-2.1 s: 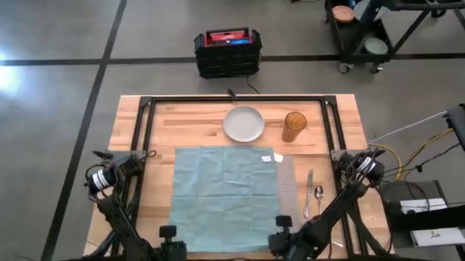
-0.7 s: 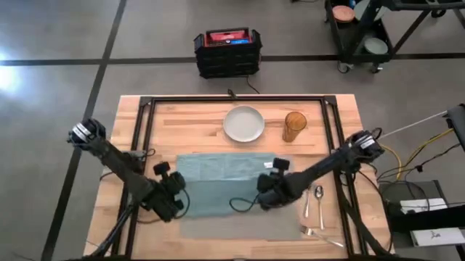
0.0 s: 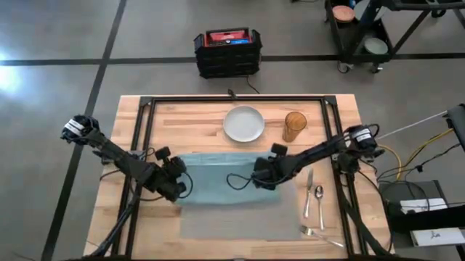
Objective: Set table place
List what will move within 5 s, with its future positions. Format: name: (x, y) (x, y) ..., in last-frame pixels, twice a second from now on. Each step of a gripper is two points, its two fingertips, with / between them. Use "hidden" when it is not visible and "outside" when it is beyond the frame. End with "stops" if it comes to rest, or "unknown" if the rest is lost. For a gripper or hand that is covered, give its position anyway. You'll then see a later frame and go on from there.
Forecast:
left gripper: (182, 163)/(184, 165) (182, 162)/(184, 164) (182, 162)/(184, 163) (182, 160)/(185, 163) (180, 156)/(186, 162) (180, 153)/(189, 156) (180, 152)/(190, 153) (179, 153)/(189, 154) (179, 153)/(188, 154) (180, 154)/(186, 155) (181, 154)/(184, 155)
right gripper: (261, 162)/(259, 164) (261, 162)/(259, 163) (261, 158)/(258, 163) (263, 154)/(259, 160) (270, 151)/(262, 154) (272, 151)/(262, 153) (271, 151)/(262, 153) (271, 152)/(262, 154) stops

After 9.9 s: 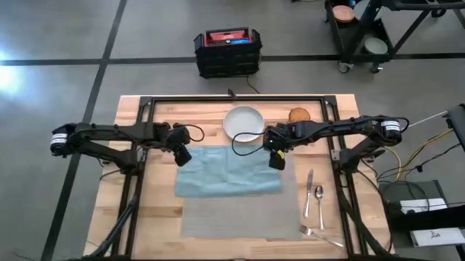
left gripper: (182, 147)/(185, 148) (185, 153)/(187, 154) (179, 152)/(182, 154) (185, 150)/(187, 152) (186, 157)/(189, 160) (188, 165)/(191, 169) (189, 172)/(193, 178) (186, 177)/(190, 185) (197, 173)/(198, 181) (192, 171)/(193, 179) (179, 174)/(181, 182)
right gripper: (272, 148)/(270, 149) (267, 158)/(264, 161) (267, 159)/(264, 162) (265, 158)/(263, 160) (261, 165)/(260, 168) (257, 172)/(257, 177) (254, 178)/(254, 185) (260, 177)/(260, 184) (256, 176)/(257, 183) (259, 169)/(260, 176) (266, 163)/(267, 170)

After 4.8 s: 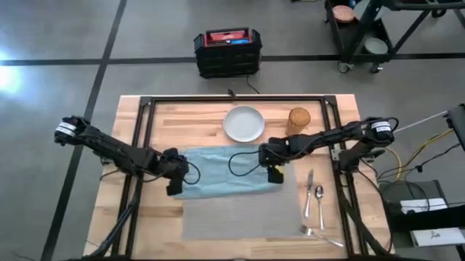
light blue cloth napkin: (228, 171) (228, 171) (228, 171) (228, 171) (228, 171) (228, 169) (228, 168) (228, 165) (229, 160) (233, 174) (236, 194)
left gripper: (179, 173)/(181, 182) (179, 174)/(180, 183) (179, 174)/(180, 183) (181, 175)/(182, 183) (181, 175)/(181, 181) (180, 175)/(181, 178) (180, 170)/(181, 172) (179, 161)/(180, 163) (177, 157)/(178, 160) (183, 173)/(184, 175) (188, 191)/(189, 193)
right gripper: (266, 162)/(267, 170) (266, 164)/(267, 171) (267, 167)/(267, 174) (267, 168)/(267, 174) (267, 169)/(267, 173) (267, 169)/(267, 171) (268, 163)/(269, 165) (269, 156)/(270, 158) (274, 154)/(275, 157) (278, 168)/(279, 170) (279, 181)/(280, 183)

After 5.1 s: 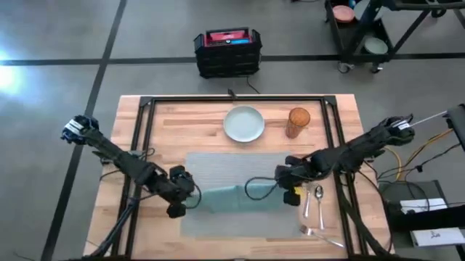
left gripper: (190, 195)/(190, 197) (188, 182)/(189, 185) (190, 185)/(190, 191) (197, 192)/(196, 202) (198, 193)/(196, 201) (196, 194)/(195, 200) (194, 195)/(193, 199) stops
right gripper: (280, 183)/(280, 186) (281, 177)/(281, 181) (280, 182)/(282, 188) (278, 191)/(281, 200) (278, 192)/(280, 200) (278, 192)/(280, 198) (279, 193)/(280, 197) (280, 193)/(280, 196) (280, 194)/(281, 196) (279, 196)/(280, 198) (276, 194)/(276, 198)

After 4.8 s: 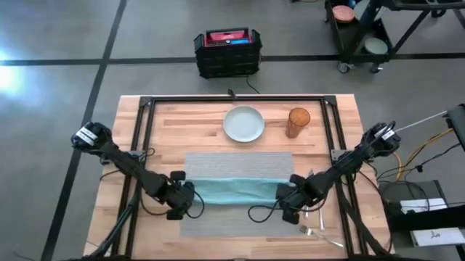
left gripper: (190, 194)/(190, 197) (198, 189)/(198, 195) (206, 184)/(206, 192) (201, 184)/(201, 192) (219, 178)/(220, 186) (230, 185)/(230, 192) stops
right gripper: (279, 196)/(280, 199) (271, 192)/(271, 197) (262, 188)/(263, 196) (266, 185)/(267, 193) (274, 178)/(273, 186) (275, 181)/(276, 188) (273, 184)/(274, 188) stops

